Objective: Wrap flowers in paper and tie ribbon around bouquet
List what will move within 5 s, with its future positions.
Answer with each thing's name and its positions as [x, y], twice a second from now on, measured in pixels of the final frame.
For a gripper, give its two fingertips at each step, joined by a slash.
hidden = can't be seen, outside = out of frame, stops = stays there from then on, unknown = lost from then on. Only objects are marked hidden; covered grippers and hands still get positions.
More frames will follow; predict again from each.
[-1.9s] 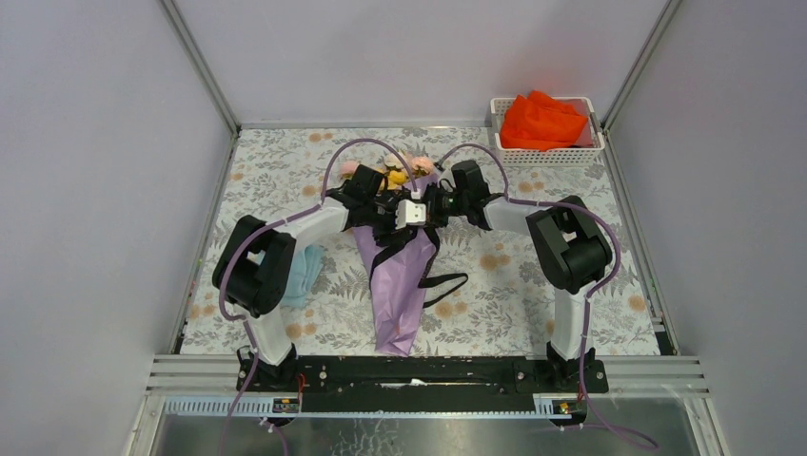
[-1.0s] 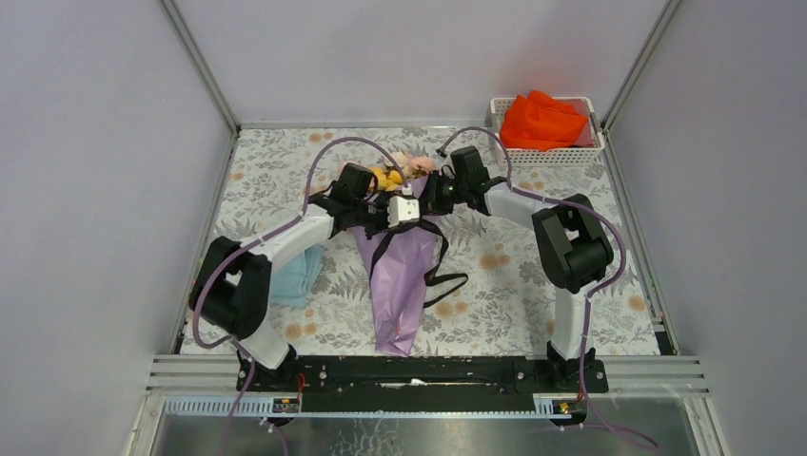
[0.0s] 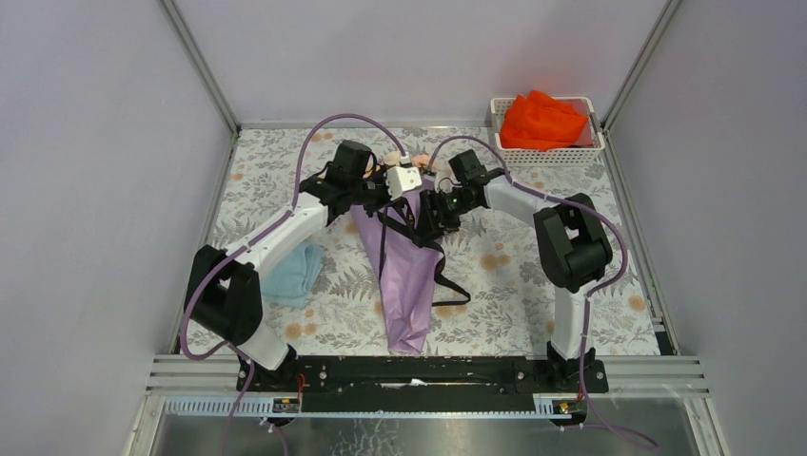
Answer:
robot's left gripper: [395, 200]/[395, 200] [400, 202]/[400, 202] [401, 202]/[401, 202] [403, 198]/[403, 198] [404, 199]/[404, 199] [406, 196]/[406, 196] [405, 195]/[405, 195] [406, 194]/[406, 194] [404, 195]/[404, 195] [398, 171]/[409, 192] [383, 185]/[392, 205]
robot's right gripper: [414, 239]/[426, 239] [437, 209]/[447, 208] [400, 251]/[405, 249] [419, 245]/[424, 245] [428, 218]/[438, 219] [421, 207]/[432, 206] [403, 226]/[409, 208] [411, 225]/[410, 204] [414, 218]/[414, 215] [419, 227]/[419, 227] [419, 227]/[419, 227]

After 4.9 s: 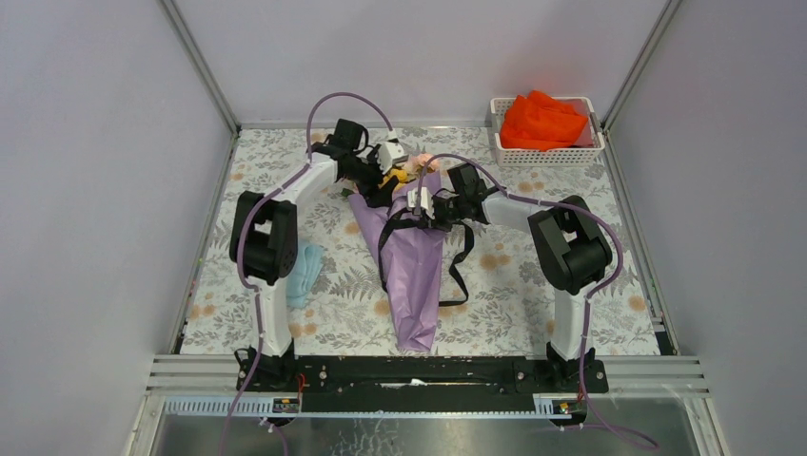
flower bouquet in purple paper: [405, 238] [405, 238] [405, 238] [405, 238] [404, 238] [403, 238] [403, 238] [408, 232] [405, 213] [400, 205] [400, 205]
black ribbon: [429, 249] [429, 249] [429, 249] [429, 249] [424, 247] [421, 245] [418, 241] [420, 253] [418, 254] [411, 245] [410, 229]
robot's left gripper: [382, 183]/[391, 203] [391, 189]/[398, 207] [399, 195]/[404, 205] [400, 199]/[400, 199] [390, 192]/[391, 193] [386, 195]/[386, 195] [357, 219]/[357, 219] [286, 243]/[286, 243] [218, 244]/[218, 244] [252, 202]/[265, 209] [435, 239]/[430, 274]
robot's right gripper: [418, 226]/[418, 226] [419, 227]/[419, 227] [419, 226]/[419, 226] [419, 227]/[419, 227] [420, 226]/[420, 226] [420, 227]/[420, 227] [445, 212]/[445, 212] [555, 215]/[555, 215] [603, 237]/[603, 237] [533, 164]/[533, 164] [459, 102]/[459, 102]

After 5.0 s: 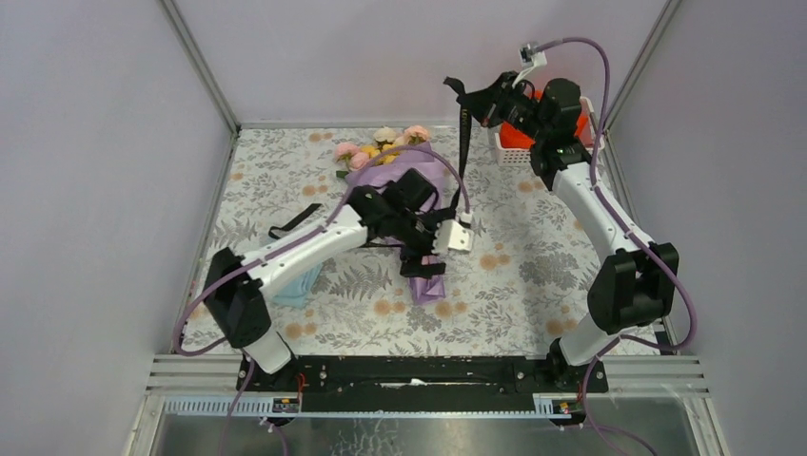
black ribbon: [410, 228] [402, 213] [406, 218] [415, 225] [428, 230] [436, 229] [448, 228] [450, 232] [412, 238] [418, 243] [419, 243]
robot's left gripper: [438, 242]/[431, 277] [432, 282]/[423, 306] [427, 300]/[424, 309] [413, 277]/[401, 309] [356, 222]/[363, 249] [360, 248]/[360, 248] [327, 249]/[327, 249] [318, 246]/[318, 246] [379, 213]/[379, 213] [340, 216]/[351, 236] [340, 222]/[348, 240]
robot's right gripper: [457, 99]/[457, 99] [436, 68]/[436, 68] [432, 66]/[432, 66] [468, 101]/[468, 101] [477, 97]/[477, 97] [503, 107]/[503, 107] [592, 192]/[592, 192] [605, 206]/[605, 206] [491, 201]/[491, 201] [478, 225]/[511, 225] [455, 203]/[481, 196]

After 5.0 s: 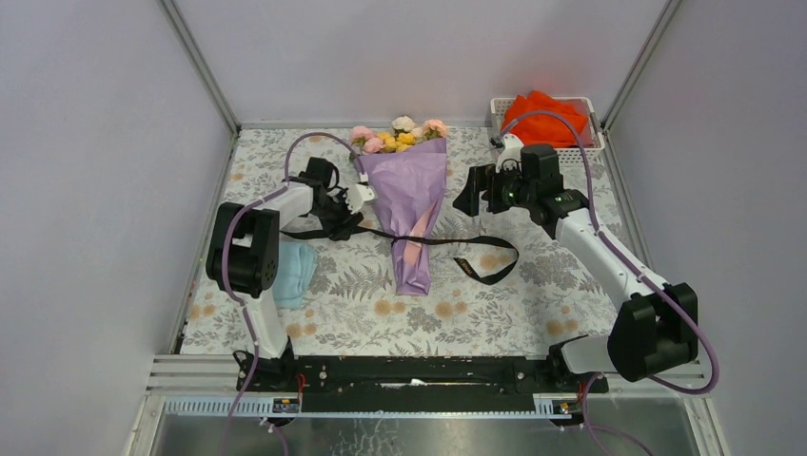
robot's left gripper: [342, 225]/[348, 238] [351, 240]/[351, 240] [364, 228]/[364, 228] [363, 223]/[363, 223] [341, 203]/[341, 203] [315, 203]/[315, 203] [373, 230]/[376, 260] [383, 239]/[383, 239] [334, 214]/[334, 214] [327, 214]/[327, 214] [365, 224]/[365, 224]
robot's right gripper: [454, 203]/[480, 197] [441, 211]/[463, 201] [412, 228]/[423, 212] [442, 250]/[453, 229] [447, 263]/[447, 263] [450, 293]/[450, 293] [437, 277]/[437, 277] [437, 277]/[437, 277] [446, 279]/[446, 279] [445, 276]/[445, 276] [431, 242]/[440, 234]

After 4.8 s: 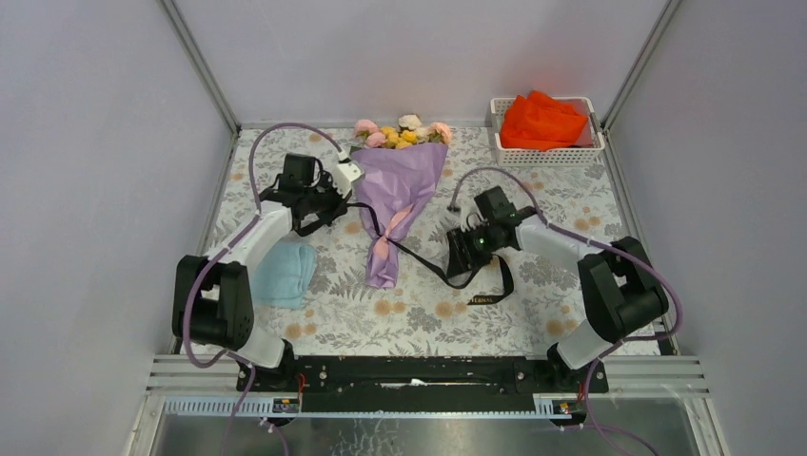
black ribbon: [417, 256] [419, 257] [420, 258] [420, 258] [418, 257] [415, 254] [414, 252] [414, 251] [414, 251] [413, 249] [406, 241]
robot's left gripper: [347, 211]/[347, 211] [372, 227]/[372, 227] [374, 228]/[374, 228] [375, 230]/[375, 230] [366, 228]/[377, 242] [383, 213]/[391, 218] [390, 218]/[397, 222] [392, 223]/[392, 223] stops
robot's right gripper: [448, 276]/[458, 272] [385, 226]/[390, 213] [368, 229]/[372, 219] [373, 222]/[373, 222] [379, 215]/[379, 215] [382, 210]/[382, 210] [383, 208]/[383, 208] [382, 207]/[382, 207] [382, 209]/[382, 209] [426, 202]/[444, 199] [496, 264]/[517, 267]

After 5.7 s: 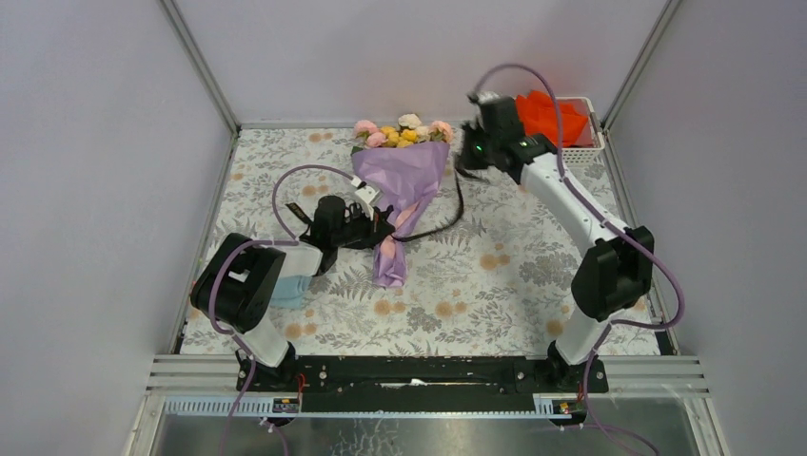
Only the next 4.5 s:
black ribbon: [396, 228] [378, 217] [385, 215] [384, 217] [378, 221] [373, 225] [366, 227] [358, 228] [351, 228] [348, 230]
robot's left gripper: [396, 227]/[396, 227] [396, 234]/[396, 234] [396, 235]/[396, 235] [396, 235]/[396, 235] [396, 235]/[396, 235] [396, 235]/[396, 235] [397, 233]/[397, 233] [390, 210]/[401, 227] [323, 193]/[341, 203] [324, 210]/[324, 210]
robot's right gripper: [456, 163]/[456, 163] [338, 169]/[338, 169] [385, 137]/[385, 137] [326, 176]/[341, 173] [397, 197]/[414, 195] [385, 222]/[399, 221] [387, 221]/[387, 221] [391, 216]/[391, 216] stops

